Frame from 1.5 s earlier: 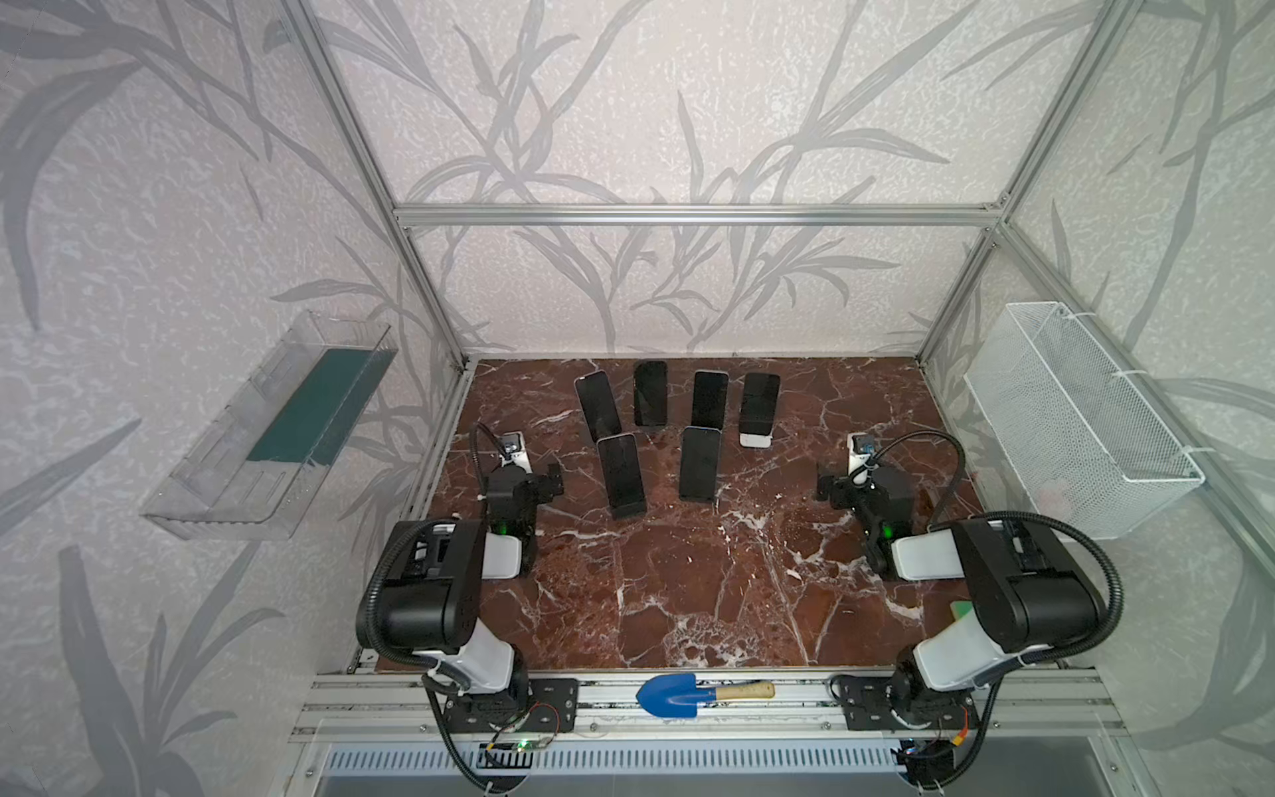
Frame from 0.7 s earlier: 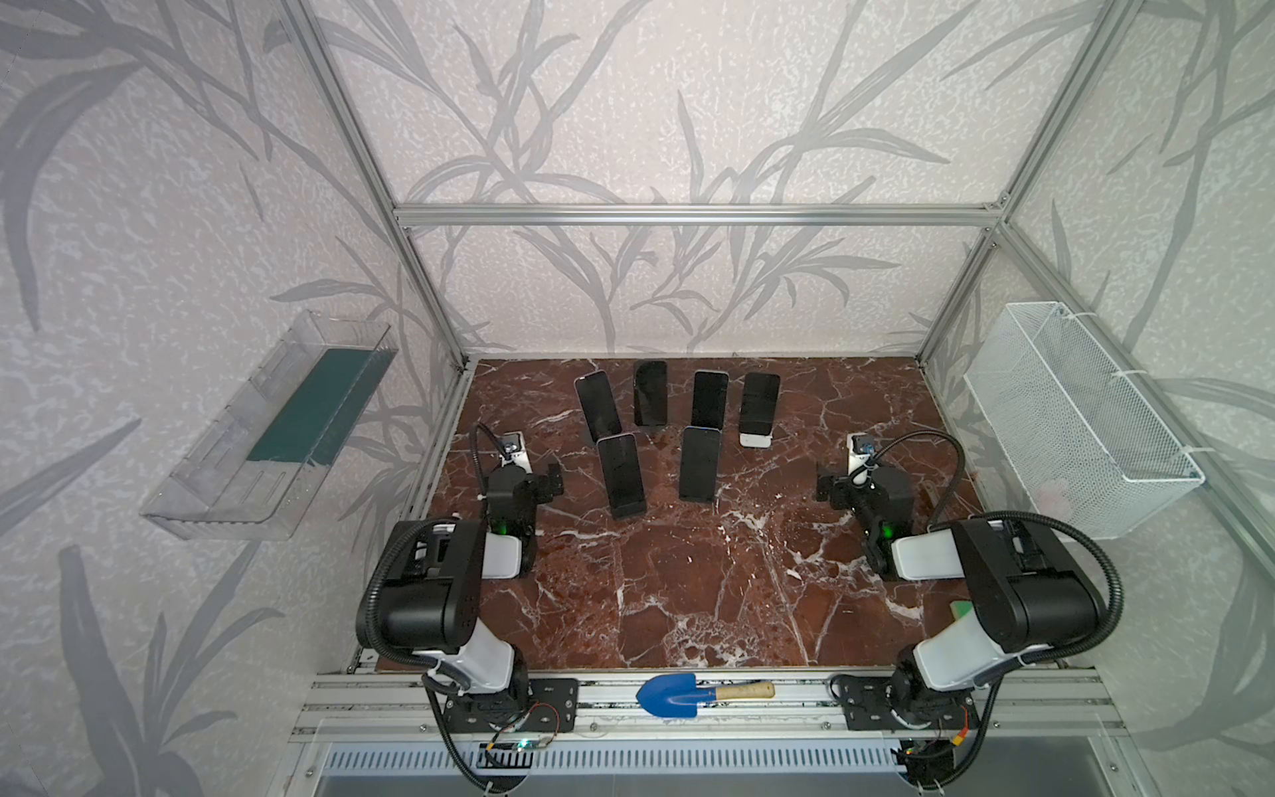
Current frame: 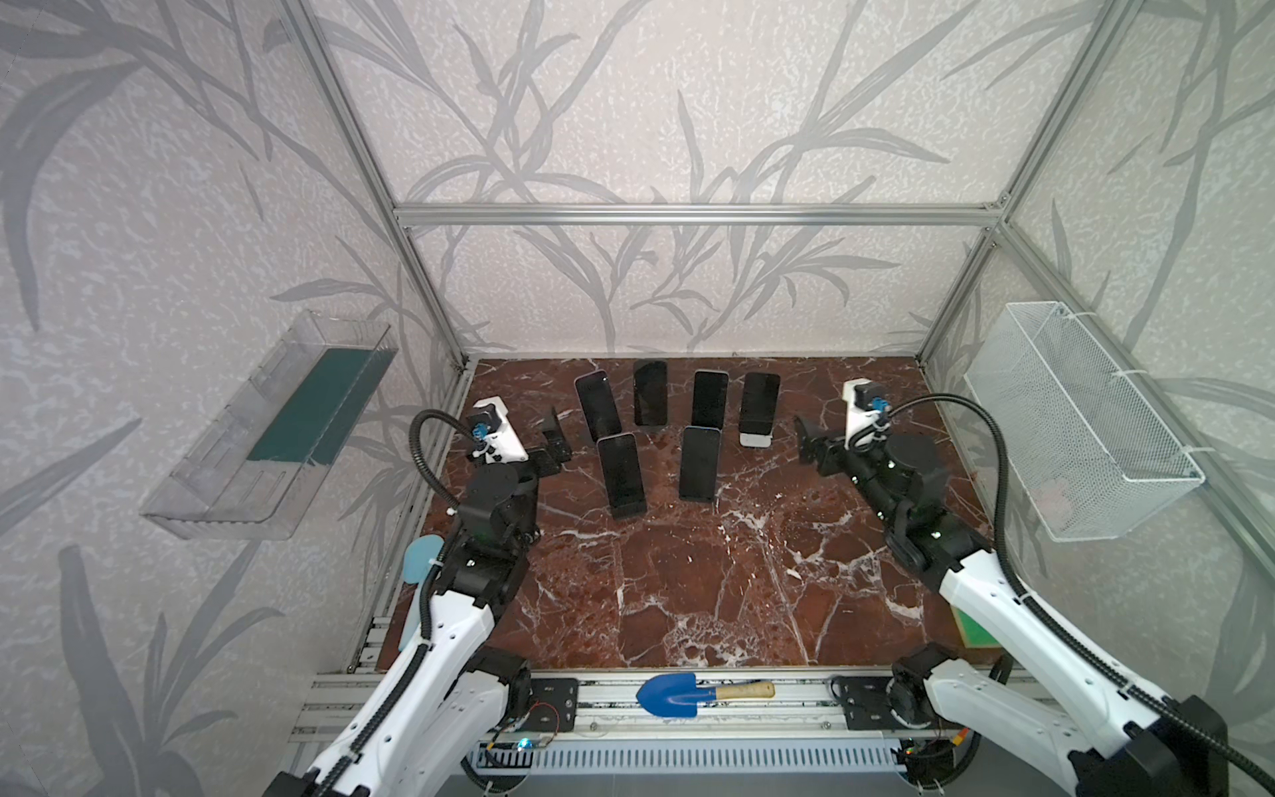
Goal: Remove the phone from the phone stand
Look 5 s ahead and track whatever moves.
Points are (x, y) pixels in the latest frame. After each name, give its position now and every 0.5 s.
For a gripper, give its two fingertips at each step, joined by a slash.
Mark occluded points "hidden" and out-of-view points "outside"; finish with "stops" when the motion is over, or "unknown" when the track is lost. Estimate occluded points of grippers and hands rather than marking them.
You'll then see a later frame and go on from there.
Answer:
robot's left gripper: (503, 419)/(553, 408) (566, 440)/(619, 440) (591, 431)/(642, 431) (592, 439)/(641, 436) (597, 440)/(641, 437) (594, 438)/(634, 434) (597, 441)/(632, 437) (598, 440)/(631, 436) (599, 440)/(632, 436) (598, 436)/(632, 434) (596, 429)/(631, 427)
robot's right gripper: (796, 416)/(842, 405) (693, 466)/(734, 444) (728, 467)/(772, 448) (733, 470)/(775, 452) (736, 464)/(778, 448) stops

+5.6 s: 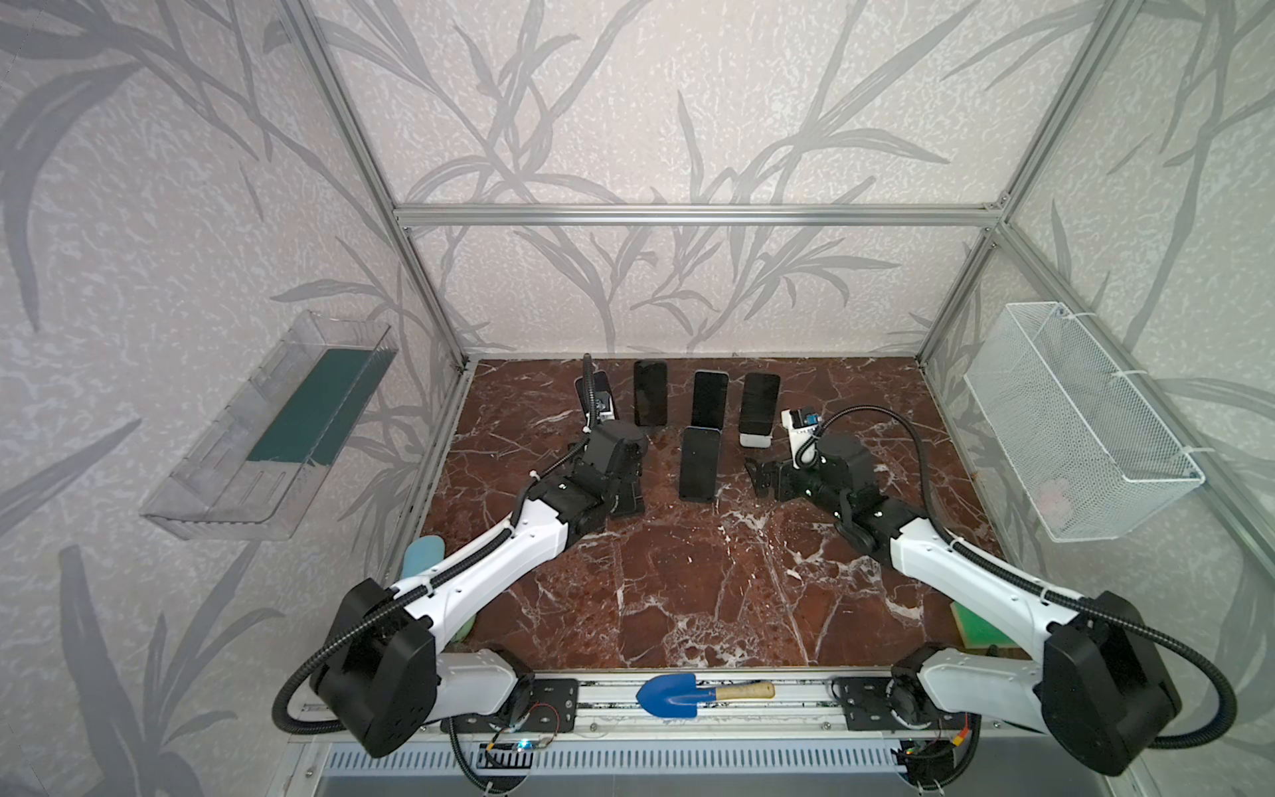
black phone: (618, 480) (639, 516) (661, 553) (666, 565) stops
robot's left gripper: (592, 441)/(629, 439) (637, 485)/(673, 487) (654, 522)/(688, 527) (658, 526)/(692, 530) stops
robot's right gripper: (744, 459)/(785, 448) (737, 490)/(771, 469) (745, 525)/(776, 498) (746, 523)/(777, 496) (753, 526)/(786, 498) (756, 526)/(790, 498) stops

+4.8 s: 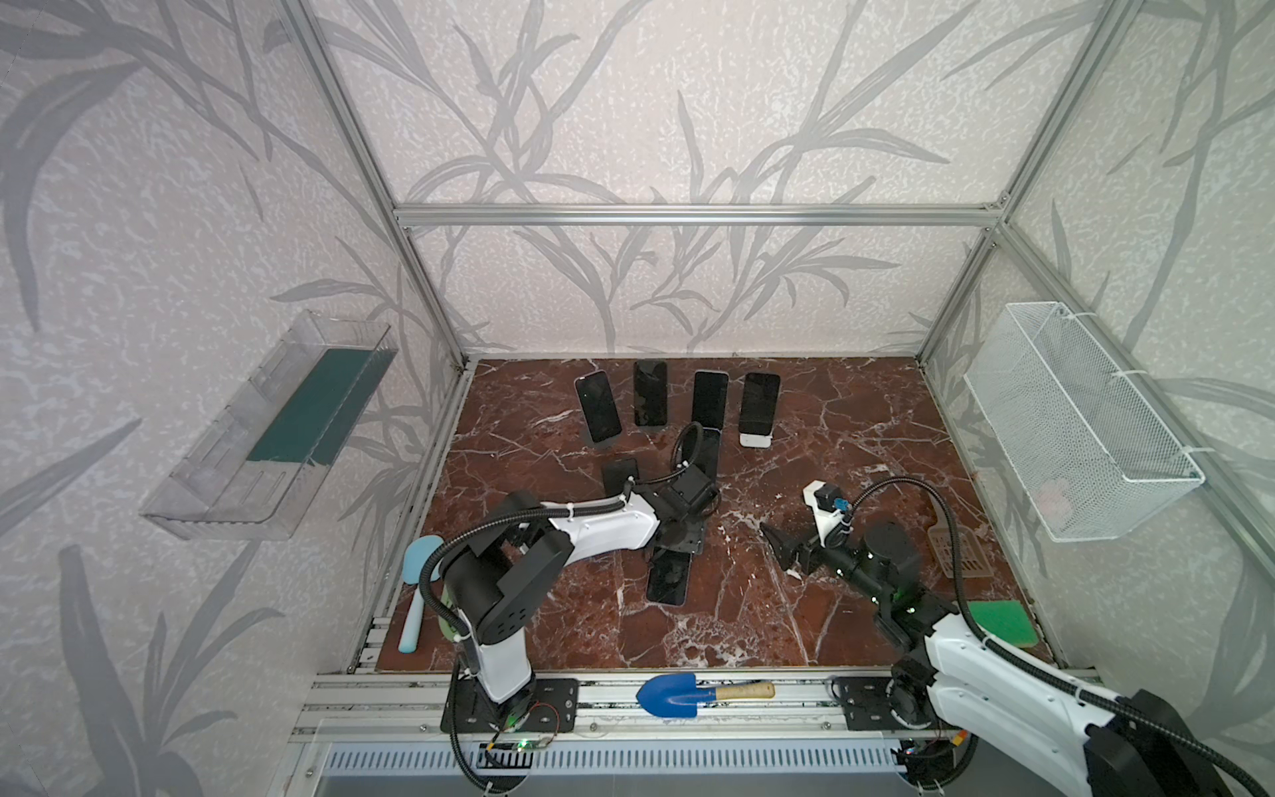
robot's left gripper: (663, 532)/(696, 537) (661, 537)/(694, 537) (658, 537)/(694, 537) (648, 539)/(687, 539) (646, 462)/(695, 480) (669, 418)/(719, 432) (671, 425)/(719, 437) (677, 419)/(724, 430) (684, 425)/(730, 436) (686, 428)/(732, 437) (688, 435)/(727, 441)

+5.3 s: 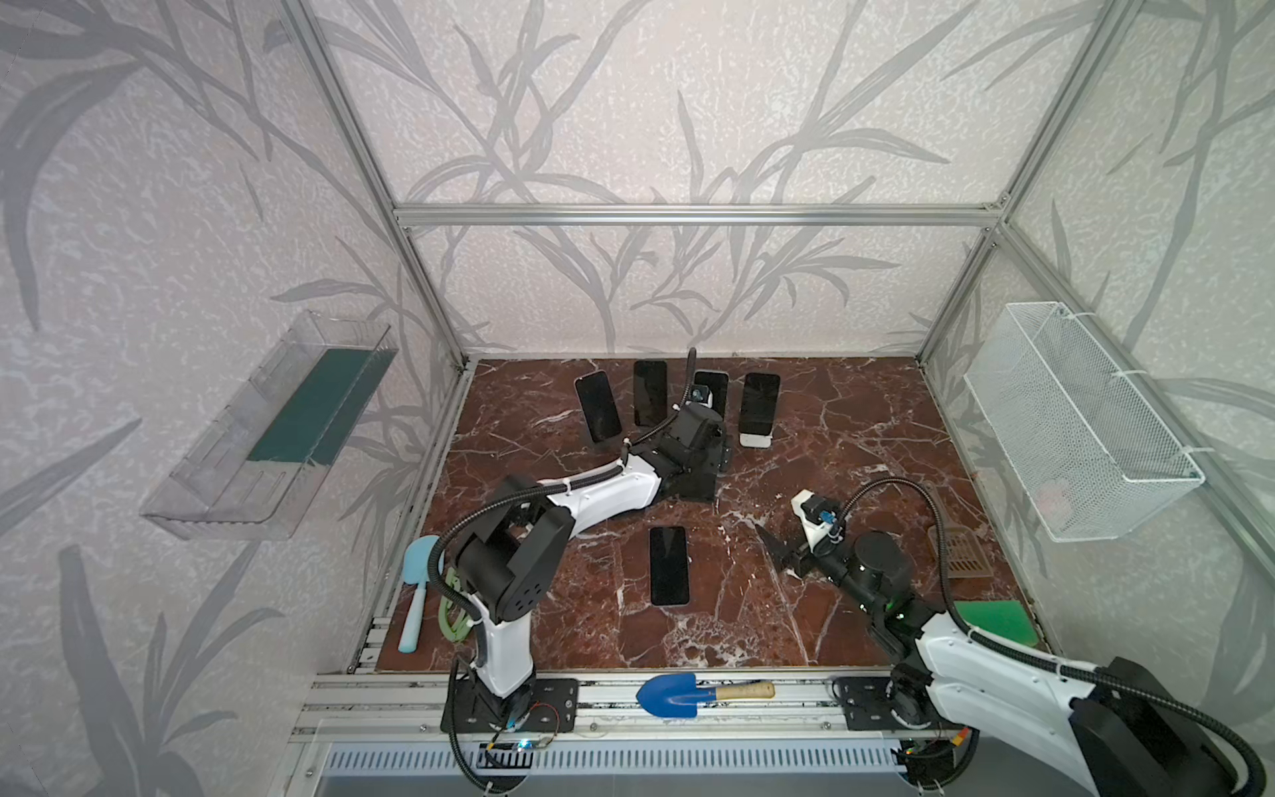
black phone: (699, 462) (699, 462) (699, 462) (699, 462) (701, 461) (703, 491) (705, 524) (707, 537) (709, 546) stops
robot's left gripper: (688, 436)/(727, 442) (689, 444)/(723, 449) (690, 444)/(721, 449) (689, 443)/(721, 448) (691, 428)/(724, 433) (695, 464)/(729, 472) (696, 500)/(730, 508) (701, 516)/(734, 523) (703, 525)/(735, 532) (711, 533)/(743, 541) (713, 531)/(745, 539)

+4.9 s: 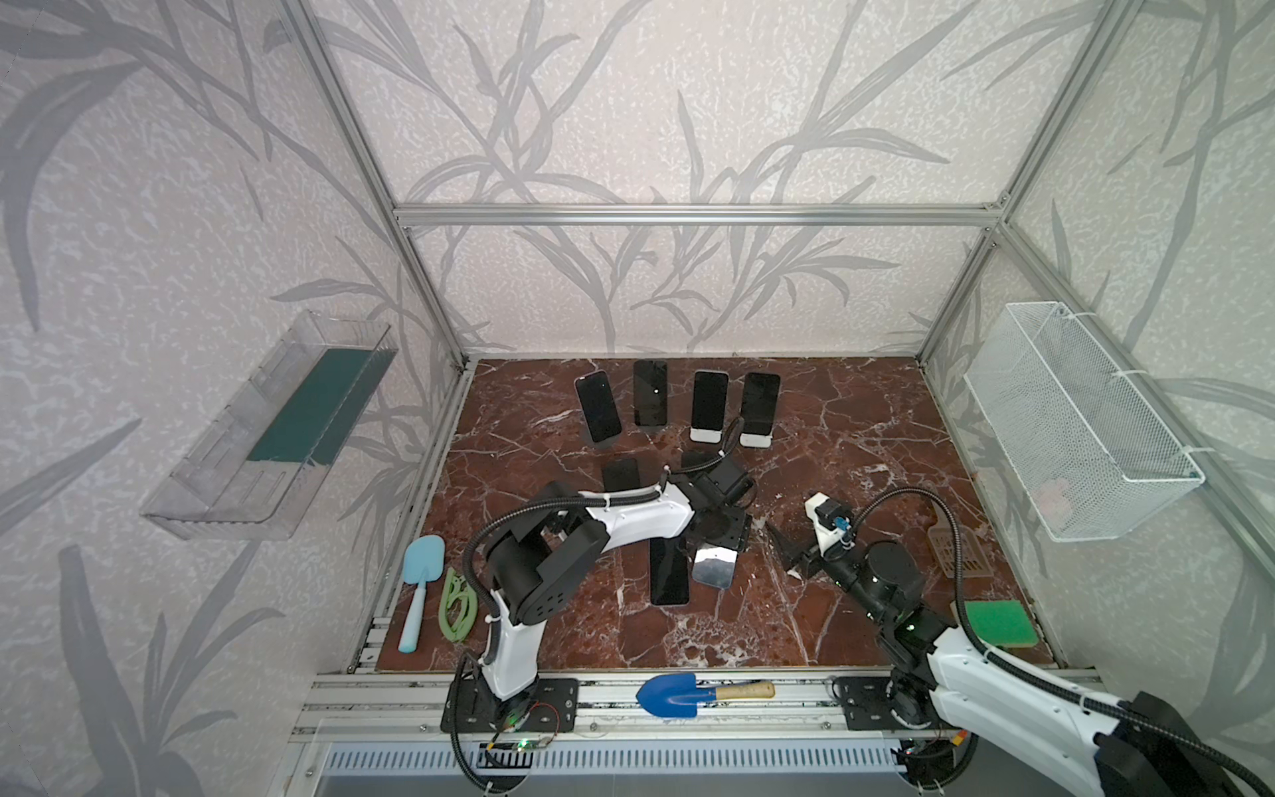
robot's left gripper: (714, 530)/(746, 539) (711, 531)/(745, 540) (711, 530)/(746, 540) (717, 524)/(753, 540) (713, 526)/(744, 537) (701, 531)/(733, 536) (700, 537)/(732, 541) (699, 540)/(732, 543) (698, 522)/(737, 525) (617, 439)/(666, 435) (596, 461)/(643, 456)

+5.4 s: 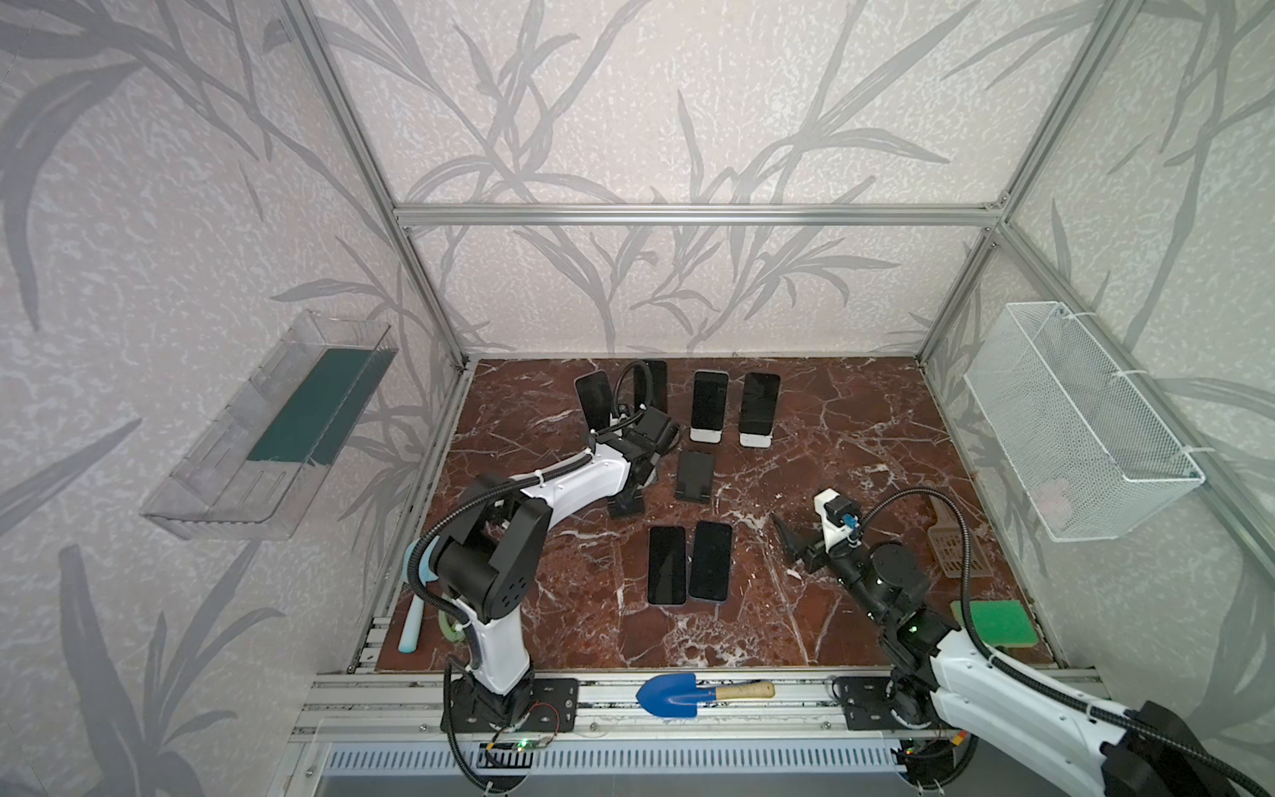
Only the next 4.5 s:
black phone stand: (624, 488) (600, 485) (577, 476) (551, 448) (547, 432) stops
robot's left gripper: (602, 468)/(638, 464) (600, 469)/(631, 465) (541, 452)/(574, 449) (526, 423)/(557, 422) (524, 406)/(554, 403) (518, 406)/(561, 399) (500, 394)/(549, 380) (563, 466)/(610, 464) (592, 481)/(635, 490) (593, 479)/(636, 489)
robot's right gripper: (774, 515)/(815, 490) (774, 515)/(816, 490) (774, 515)/(816, 490) (774, 515)/(816, 489) (775, 513)/(817, 488) (767, 516)/(806, 488) (678, 474)/(721, 451) (654, 468)/(702, 457) (665, 465)/(711, 461) (667, 457)/(711, 455)

